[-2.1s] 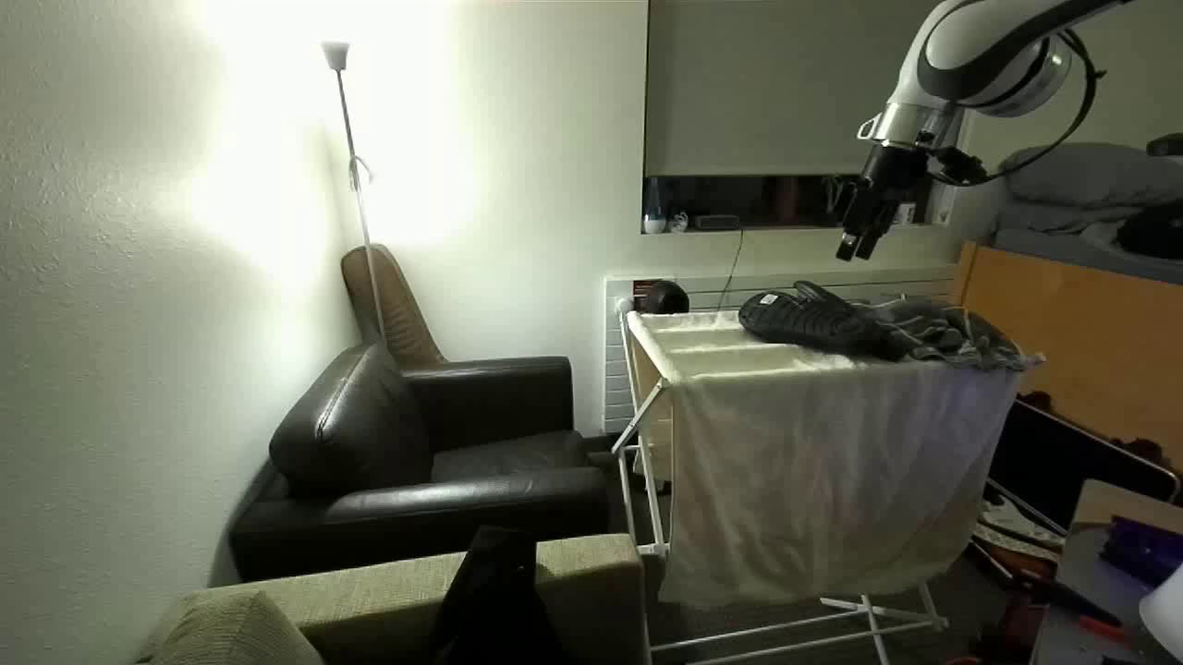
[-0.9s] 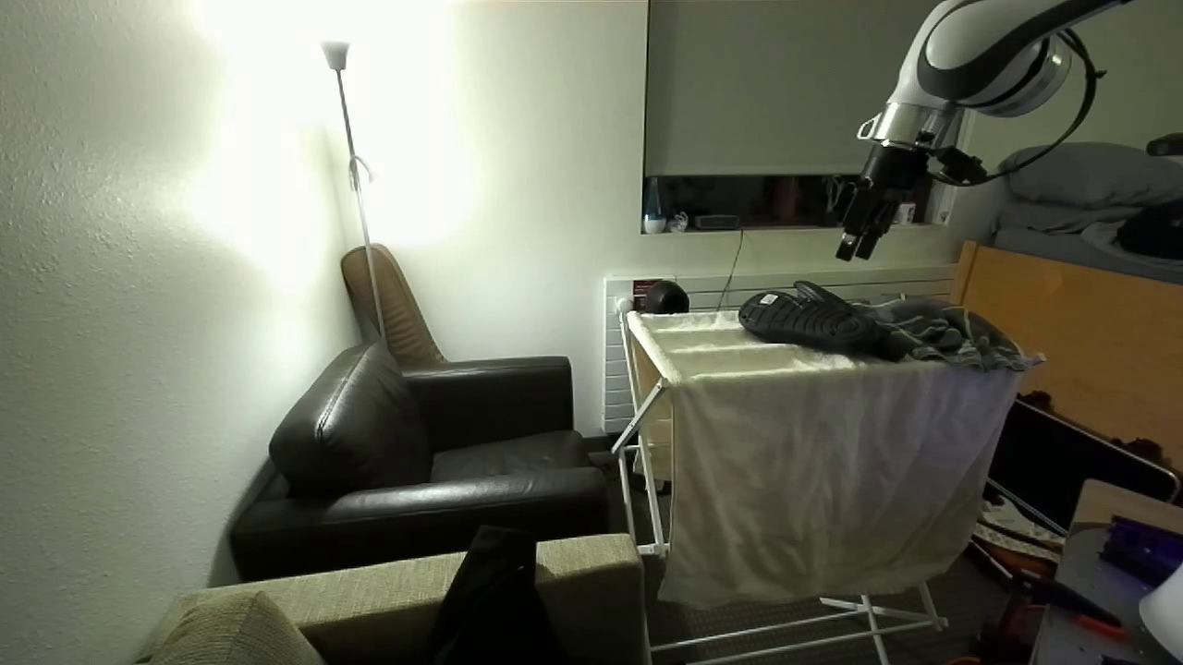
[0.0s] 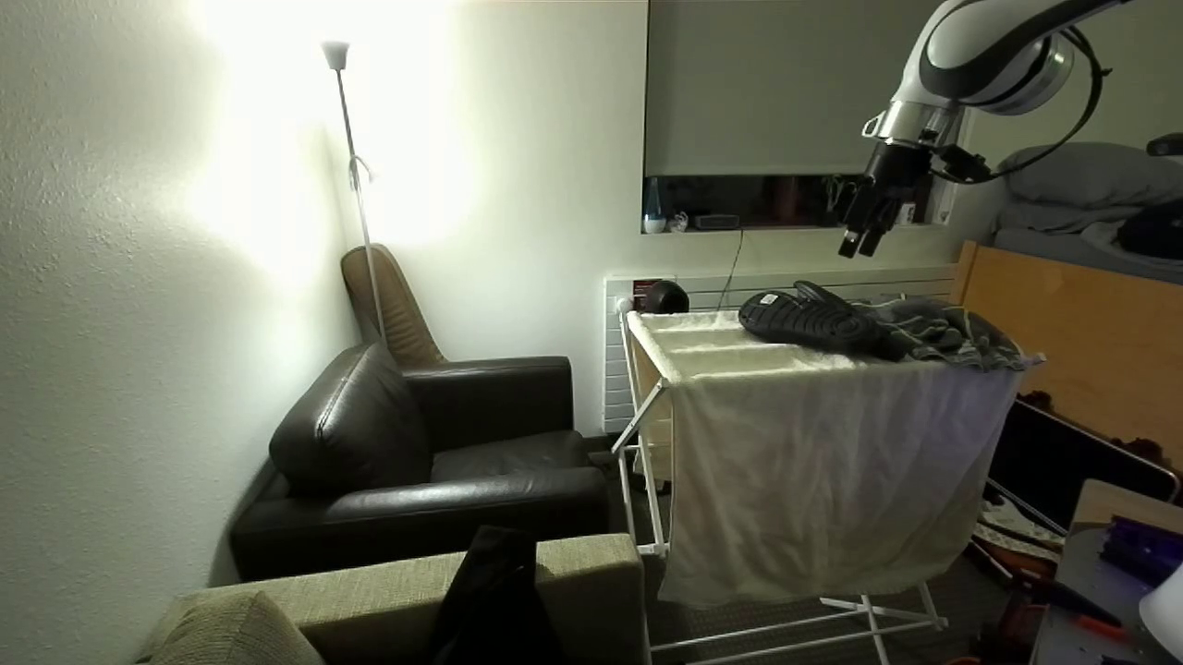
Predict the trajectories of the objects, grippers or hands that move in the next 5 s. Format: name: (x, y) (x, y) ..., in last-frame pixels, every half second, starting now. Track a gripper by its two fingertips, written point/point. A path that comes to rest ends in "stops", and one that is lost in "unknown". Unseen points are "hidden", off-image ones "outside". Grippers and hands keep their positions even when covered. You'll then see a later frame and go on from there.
gripper: (865, 256)/(846, 257) (882, 246)/(859, 249) (908, 252)/(882, 261) (907, 270)/(882, 280) (898, 283)/(872, 291) (877, 273)/(847, 279) (872, 281)/(840, 288) (879, 287)/(846, 299) (864, 281)/(833, 293) (858, 285)/(828, 297) (858, 293)/(828, 305)

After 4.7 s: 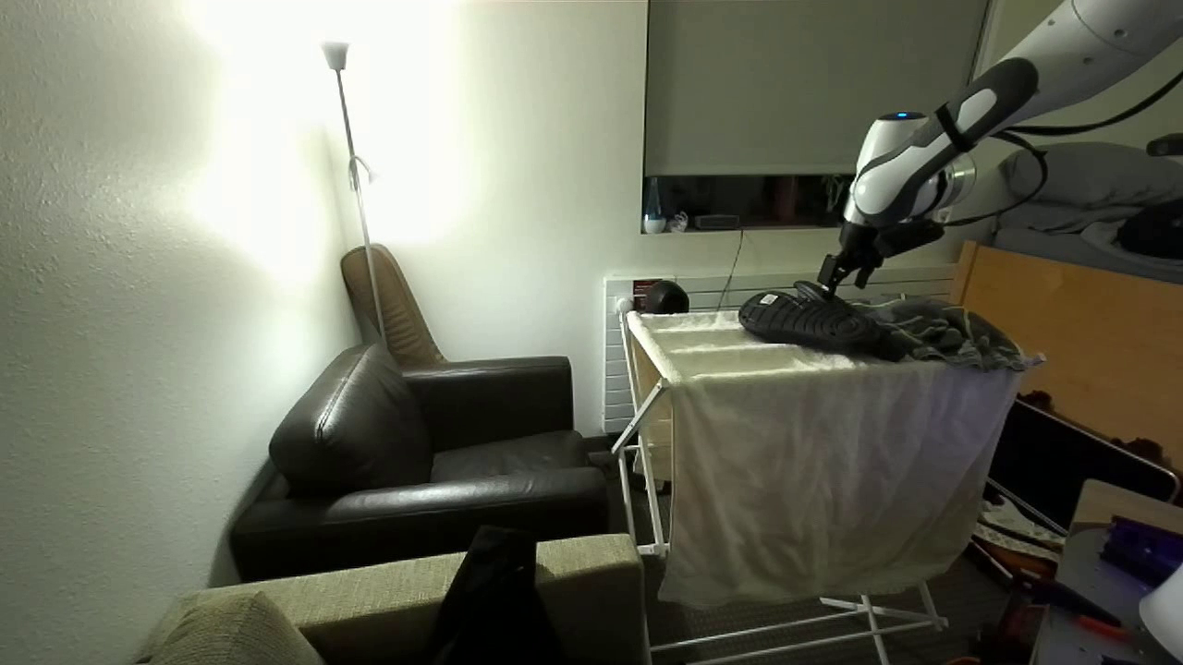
black slide sandal: (808, 321) (808, 321) (808, 321) (808, 321) (797, 323) (789, 322) (783, 321) (777, 323) (769, 326) (761, 331) (754, 337)
gripper: (858, 288)/(828, 300) (859, 295)/(829, 307) (857, 286)/(831, 303) (847, 293)/(821, 309) (835, 302)/(807, 313) (829, 305)/(800, 309) (818, 309)/(790, 310) (804, 316)/(777, 314) (787, 322)/(762, 315) (781, 333)/(761, 322) (796, 329)/(778, 323)

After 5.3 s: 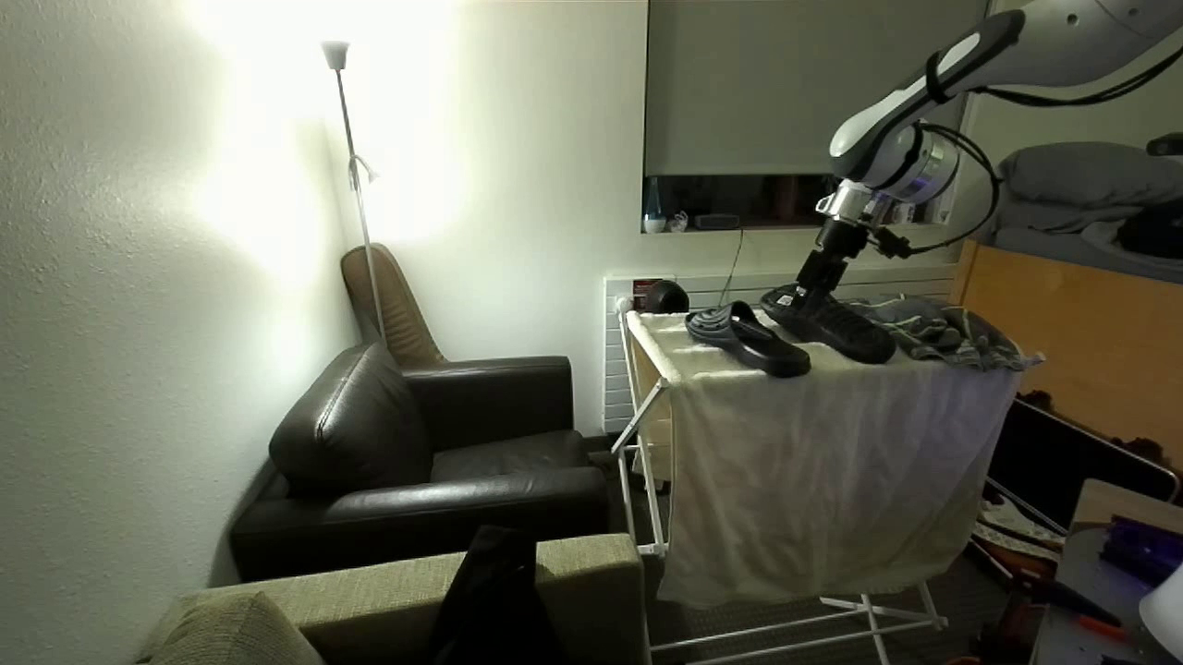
black slide sandal: (826, 323) (826, 323) (826, 323) (826, 323) (826, 323) (826, 323) (826, 323) (826, 323) (816, 323) (802, 323) (794, 322)
gripper: (812, 310)/(796, 310) (837, 278)/(822, 281) (872, 251)/(851, 257) (895, 249)/(869, 258) (906, 258)/(879, 269) (900, 275)/(874, 289) (889, 288)/(864, 302) (882, 301)/(859, 318) (869, 309)/(845, 323) (855, 318)/(831, 325) (849, 335)/(823, 334)

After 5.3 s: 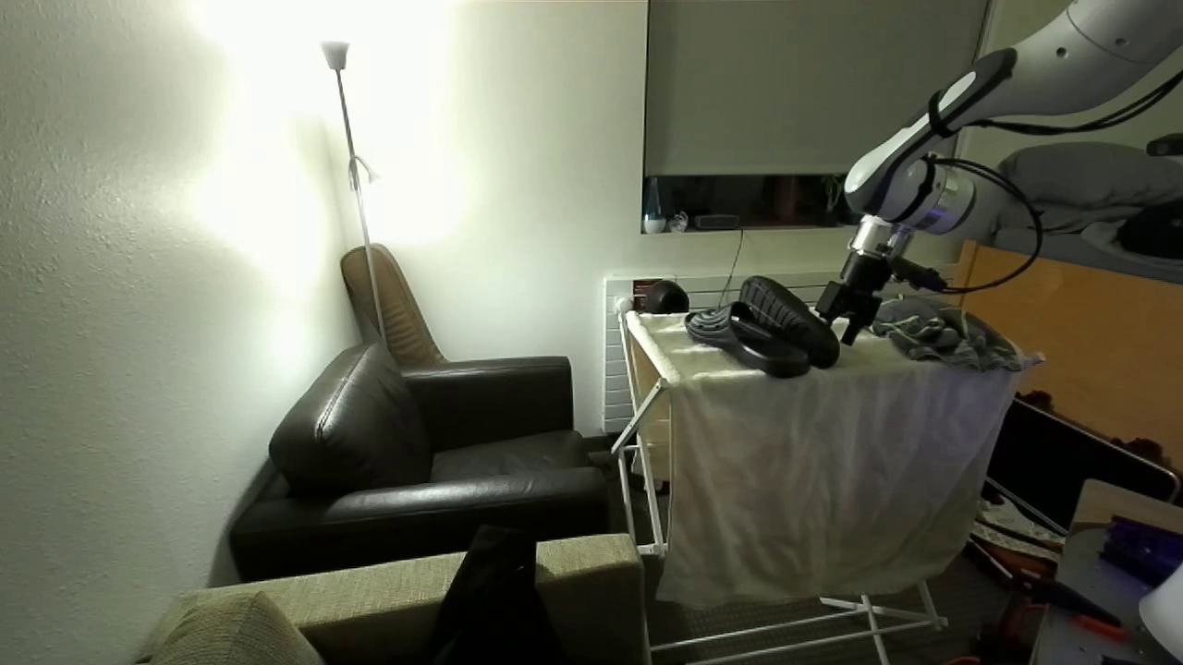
gripper: (846, 344)/(820, 339) (840, 359)/(816, 346) (839, 362)/(823, 345) (836, 347)/(826, 330) (836, 347)/(827, 330) (835, 341)/(823, 324) (831, 324)/(817, 312) (834, 318)/(817, 311) (839, 309)/(822, 307) (850, 307)/(835, 310) (854, 306)/(845, 315)

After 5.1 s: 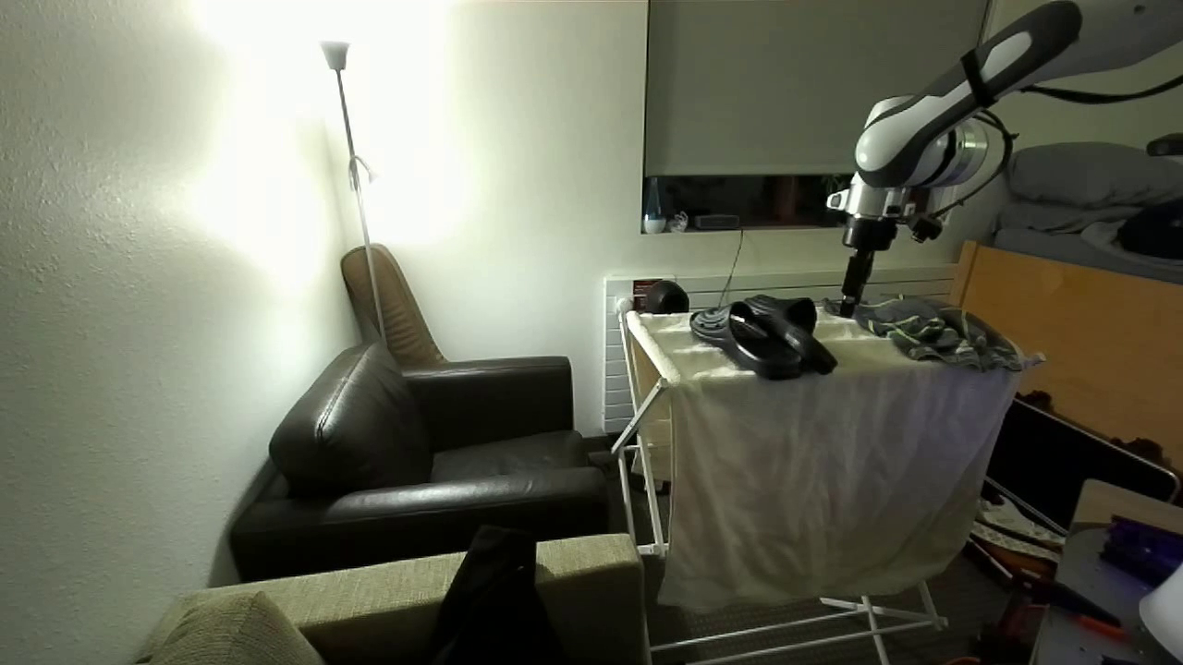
black slide sandal: (782, 332) (782, 332) (782, 332) (782, 332) (787, 332) (806, 327) (828, 321) (826, 320) (811, 309) (804, 291) (803, 268)
gripper: (853, 304)/(846, 315) (836, 295)/(835, 309) (822, 293)/(824, 310) (808, 306)/(813, 324) (791, 305)/(799, 326) (796, 307)/(802, 323) (809, 311)/(811, 316) (808, 312)/(808, 314) (795, 310)/(795, 311) (791, 279)/(790, 279) (796, 262)/(795, 261)

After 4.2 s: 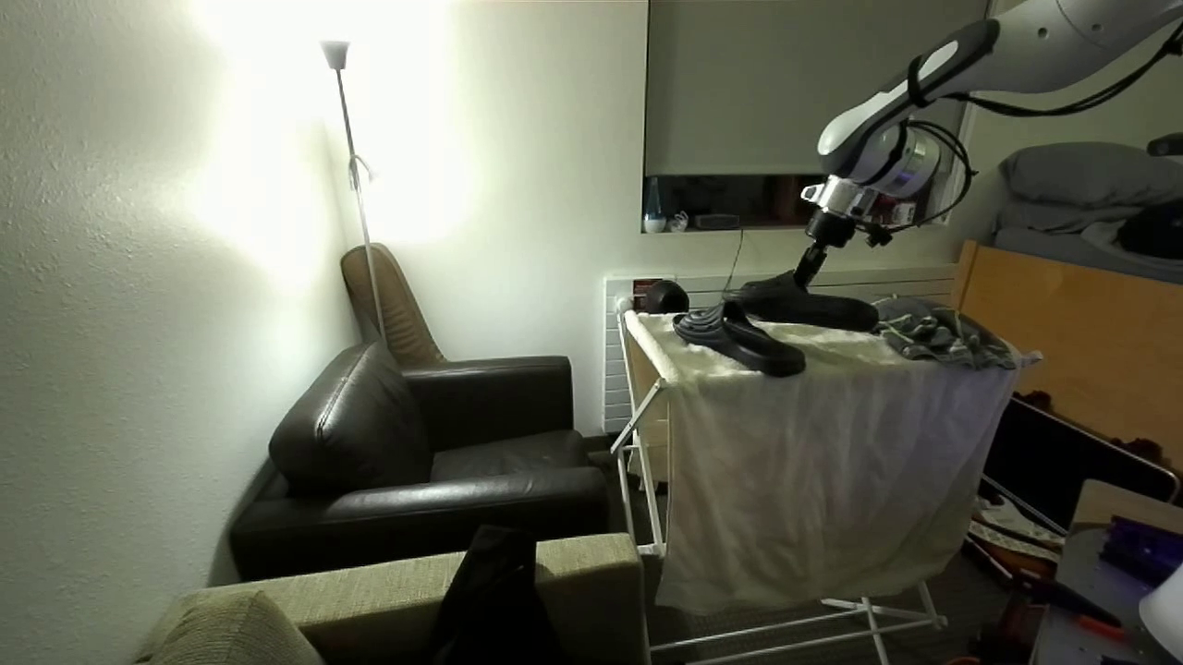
black slide sandal: (804, 305) (803, 282) (802, 259) (792, 270) (780, 287) (773, 301) (780, 313) (785, 329) (785, 346) (777, 356) (768, 366)
gripper: (791, 302)/(791, 302) (794, 266)/(793, 266) (795, 266)/(793, 265) (782, 282)/(781, 281) (767, 300)/(766, 299) (757, 313)/(757, 312) (765, 326)/(765, 325) (766, 339)/(766, 338) (764, 361)/(765, 361) (747, 376)/(748, 376) (740, 377)/(741, 378)

